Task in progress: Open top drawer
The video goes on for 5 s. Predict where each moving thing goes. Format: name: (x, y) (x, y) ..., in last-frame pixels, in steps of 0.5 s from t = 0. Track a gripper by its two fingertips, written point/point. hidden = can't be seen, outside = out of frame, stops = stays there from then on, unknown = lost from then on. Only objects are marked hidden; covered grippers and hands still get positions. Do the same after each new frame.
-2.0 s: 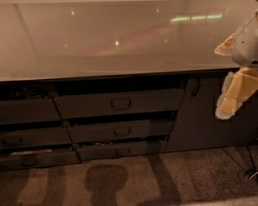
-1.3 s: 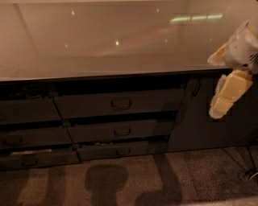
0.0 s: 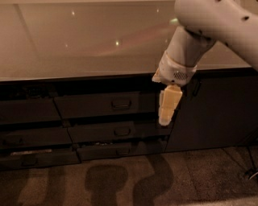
robot gripper: (153, 80)/(163, 124) (153, 85)/(165, 136) (157, 87)/(169, 138) (162, 87)/(173, 135) (164, 90)/(176, 136) (165, 92)/(178, 137) (163, 99)/(181, 147) (162, 104)/(180, 151) (166, 100)/(183, 145) (168, 89)/(183, 129) (169, 82)/(184, 119)

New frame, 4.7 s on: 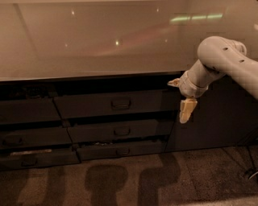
robot gripper: (168, 84)/(183, 122) (170, 82)/(185, 118) (167, 81)/(183, 116) (161, 81)/(178, 115) (161, 83)/(179, 117) (164, 86)/(181, 120) (166, 89)/(184, 124) (164, 86)/(183, 119) (166, 86)/(184, 120) (168, 87)/(184, 120) (168, 87)/(182, 118)

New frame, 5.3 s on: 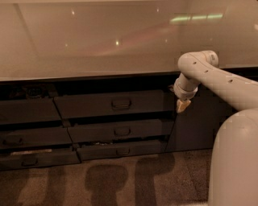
dark grey drawer: (119, 103) (119, 103) (119, 103) (119, 103) (119, 106) (119, 108) (120, 110) (119, 111) (119, 111) stops
robot gripper: (168, 87)/(178, 112) (168, 87)/(174, 105) (168, 87)/(173, 104) (168, 88)/(173, 104) (168, 91)/(174, 105) (169, 93)/(174, 107) (170, 96)/(175, 110) (170, 97)/(176, 112) (171, 98)/(176, 112) (171, 100)/(177, 115) (171, 101)/(177, 116)

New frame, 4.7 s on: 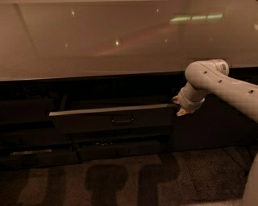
dark grey drawer: (119, 113) (119, 114) (120, 115) (120, 116) (120, 116) (120, 117) (120, 118) (120, 119) (120, 120) stops
green snack bag: (110, 86) (110, 86) (110, 88) (110, 89) (109, 90) (109, 91) (109, 91) (109, 93) (108, 95) (109, 96) (109, 97)
robot gripper: (171, 100)/(177, 115) (171, 101)/(177, 116) (172, 104)/(178, 119) (172, 106)/(179, 121) (172, 107)/(179, 122) (172, 108)/(179, 123) (172, 109)/(180, 124) (173, 111)/(181, 126) (174, 114)/(182, 128) (176, 112)/(187, 128) (174, 101)/(194, 130)

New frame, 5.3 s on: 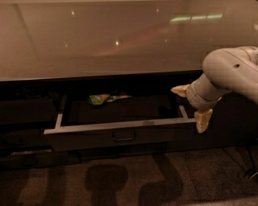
robot gripper: (171, 90)/(200, 132) (175, 99)/(192, 125) (181, 109)/(185, 115) (181, 111)/(184, 115) (177, 111)/(180, 115) (171, 112)/(174, 116) (168, 114)/(171, 117) (164, 116)/(167, 119) (162, 120)/(164, 122) (162, 120)/(164, 122) (168, 119)/(171, 121)

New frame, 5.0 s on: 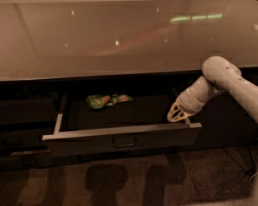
dark grey drawer: (122, 125) (122, 131) (123, 135) (124, 137) (124, 138) (124, 139) (125, 145) (125, 145) (125, 145) (125, 145) (125, 147)
green snack bag: (108, 99) (108, 105) (108, 109) (109, 112) (109, 112) (108, 113) (109, 119) stops
robot gripper: (168, 119)/(171, 121) (170, 122)/(173, 126) (168, 124)/(175, 133) (164, 123)/(177, 140) (162, 118)/(181, 143) (160, 114)/(184, 146) (162, 115)/(187, 156) (162, 116)/(188, 156) (162, 119)/(188, 158) (163, 121)/(189, 160) (163, 122)/(190, 161)

